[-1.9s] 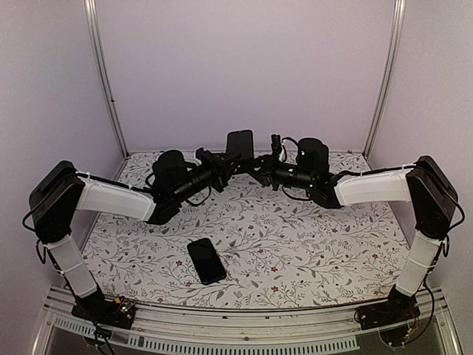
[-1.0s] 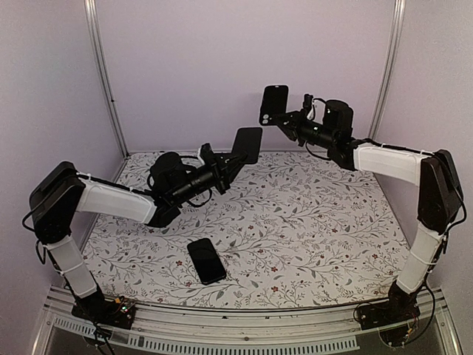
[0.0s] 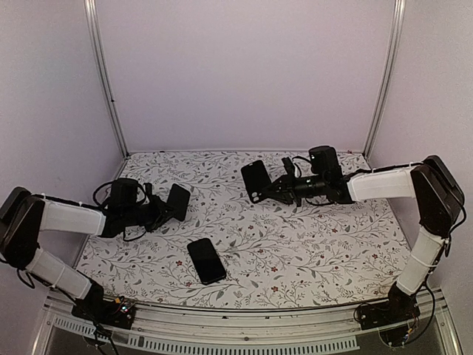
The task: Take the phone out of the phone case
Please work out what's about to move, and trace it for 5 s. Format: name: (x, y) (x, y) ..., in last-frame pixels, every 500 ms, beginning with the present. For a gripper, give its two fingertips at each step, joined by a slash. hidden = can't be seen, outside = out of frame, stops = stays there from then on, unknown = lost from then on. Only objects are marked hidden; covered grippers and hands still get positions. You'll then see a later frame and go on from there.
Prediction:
small black phone: (177, 202) (187, 211) (190, 216) (190, 218) stops
black phone case with camera cutout: (256, 181) (251, 208) (250, 217) (252, 219) (253, 221) (253, 222) hidden hidden (253, 222) stops
large black phone with case: (206, 261) (206, 261) (206, 261) (206, 261) (206, 261) (206, 261) (206, 261) (207, 261) (209, 261) (212, 262) (220, 263)
robot's left gripper: (176, 212)/(177, 210) (184, 223)/(185, 221) (181, 230)/(185, 225) (169, 228)/(180, 218) (152, 225)/(170, 213) (134, 211)/(155, 200) (109, 181)/(134, 173) (108, 186)/(133, 181) (107, 186)/(133, 181) (109, 186)/(134, 181) (133, 191)/(153, 188)
robot's right gripper: (264, 192)/(265, 193) (256, 218)/(257, 220) (257, 228)/(264, 233) (262, 223)/(279, 230) (244, 220)/(270, 220) (216, 233)/(245, 225) (196, 264)/(224, 249) (200, 280)/(227, 263) (199, 282)/(225, 265) (203, 281)/(224, 267) (218, 275)/(239, 260)

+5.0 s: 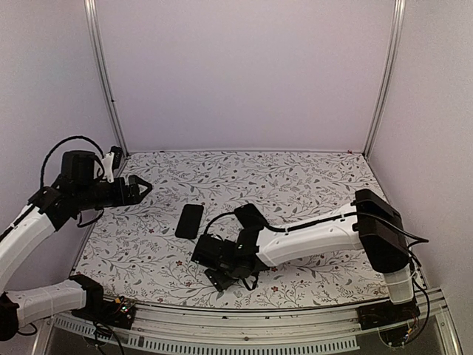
large black phone with case: (220, 263) (225, 262) (231, 261) (232, 263) (232, 265) (232, 265) (233, 257) (232, 233) (225, 220) (224, 216) (228, 209)
robot's left gripper: (131, 191)/(152, 187) (160, 197)/(172, 192) (179, 210)/(189, 205) (178, 213)/(189, 209) (177, 211)/(188, 207) (177, 211)/(188, 207) (179, 214)/(190, 209) (186, 213)/(193, 207) (201, 210)/(205, 205) (209, 204)/(209, 204) (209, 195)/(209, 195)
robot's right gripper: (217, 276)/(238, 261) (227, 264)/(250, 249) (226, 265)/(248, 250) (228, 285)/(252, 266) (222, 275)/(247, 256) (224, 271)/(242, 259) (227, 267)/(245, 253) (225, 241)/(246, 226) (217, 232)/(237, 213) (216, 231)/(240, 209) (249, 218)/(266, 207)

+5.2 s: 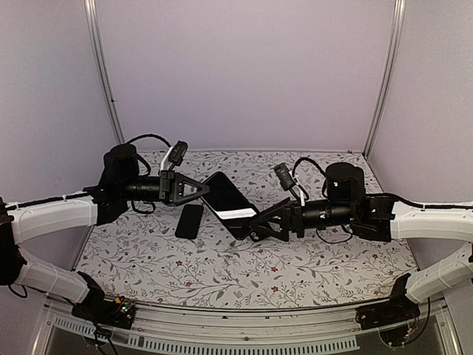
large black phone with case: (229, 206) (228, 203) (227, 203) (228, 203) (235, 216) (237, 223) (238, 219) (238, 216) (240, 218) (237, 219) (231, 211)
robot's left gripper: (209, 191)/(208, 190) (205, 185)/(204, 185) (203, 184)/(202, 184) (202, 183)/(200, 183) (209, 187)/(206, 187) (212, 196)/(210, 197) (212, 192)/(210, 193) (212, 190)/(211, 191) (217, 192)/(214, 193) (216, 189)/(213, 189) (219, 175)/(216, 176)
robot's right gripper: (252, 225)/(260, 216) (261, 220)/(258, 216) (260, 221)/(258, 219) (263, 223)/(261, 222) (273, 235)/(270, 234) (279, 230)/(257, 216) (284, 246)/(266, 232) (274, 248)/(264, 240) (281, 251)/(269, 244) (271, 255)/(266, 251) (259, 244)/(256, 241)

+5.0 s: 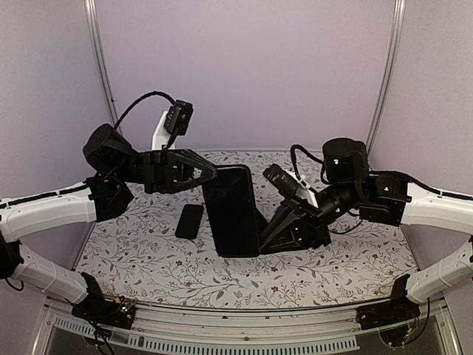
large black phone with case: (231, 212) (232, 201) (225, 245) (234, 239) (243, 227) (246, 225) (246, 227) (246, 198) (244, 164) (241, 154) (241, 153)
robot's left gripper: (219, 176)/(216, 177) (220, 169)/(217, 169) (224, 214)/(221, 214) (231, 195)/(229, 195) (241, 189)/(241, 189) (246, 189)/(246, 189) (247, 189)/(245, 190) (216, 164)/(210, 174) (206, 178)/(192, 191) (214, 180)/(201, 191) (215, 179)/(204, 188)
robot's right gripper: (260, 246)/(257, 242) (257, 226)/(257, 223) (266, 175)/(266, 174) (272, 198)/(280, 180) (269, 200)/(264, 189) (250, 206)/(249, 203) (248, 206)/(247, 205) (253, 183)/(254, 183) (257, 132)/(256, 132) (256, 126)/(255, 127) (256, 126)/(255, 127)

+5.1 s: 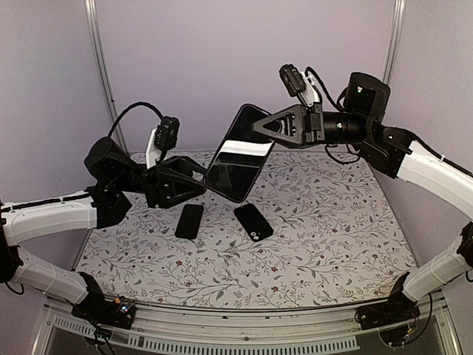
large black phone with case: (241, 153) (240, 151) (237, 144) (238, 137) (238, 140) (239, 138) (237, 145) (234, 146) (231, 144) (230, 138) (240, 118)
robot's left gripper: (216, 179)/(205, 188) (212, 179)/(206, 184) (202, 175)/(198, 178) (210, 155)/(202, 165) (216, 168)/(209, 177) (219, 167)/(211, 176) (219, 162)/(212, 169) (210, 167)/(201, 180) (205, 168)/(201, 175) (203, 162)/(200, 170) (214, 140)/(213, 146)
robot's right gripper: (255, 126)/(254, 127) (254, 126)/(253, 127) (252, 120)/(250, 121) (257, 110)/(255, 112) (254, 117)/(253, 118) (255, 114)/(255, 116) (252, 122)/(252, 123) (251, 121)/(250, 123) (248, 121)/(247, 123) (246, 116)/(244, 118) (256, 99)/(254, 101)

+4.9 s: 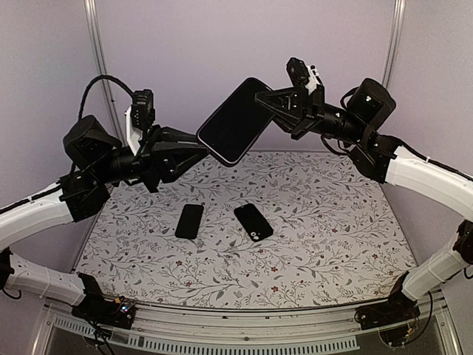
large black phone with case: (238, 121) (245, 114) (226, 163) (230, 147) (233, 134) (232, 123) (232, 121) (233, 123) (228, 126) (221, 146) (215, 162)
robot's left gripper: (212, 143)/(211, 149) (222, 126)/(223, 129) (231, 168)/(232, 168) (212, 165)/(222, 176) (222, 157)/(220, 174) (223, 154)/(216, 171) (223, 152)/(217, 165) (213, 151)/(211, 159) (213, 152)/(212, 156) (211, 147)/(210, 149) (210, 162)/(207, 166)
robot's right gripper: (254, 102)/(252, 104) (266, 83)/(264, 85) (239, 133)/(238, 136) (251, 115)/(251, 118) (252, 109)/(252, 111) (251, 99)/(251, 101) (251, 96)/(250, 98) (250, 105)/(250, 107) (244, 107)/(244, 109) (234, 129)/(234, 130) (225, 143)/(225, 144)

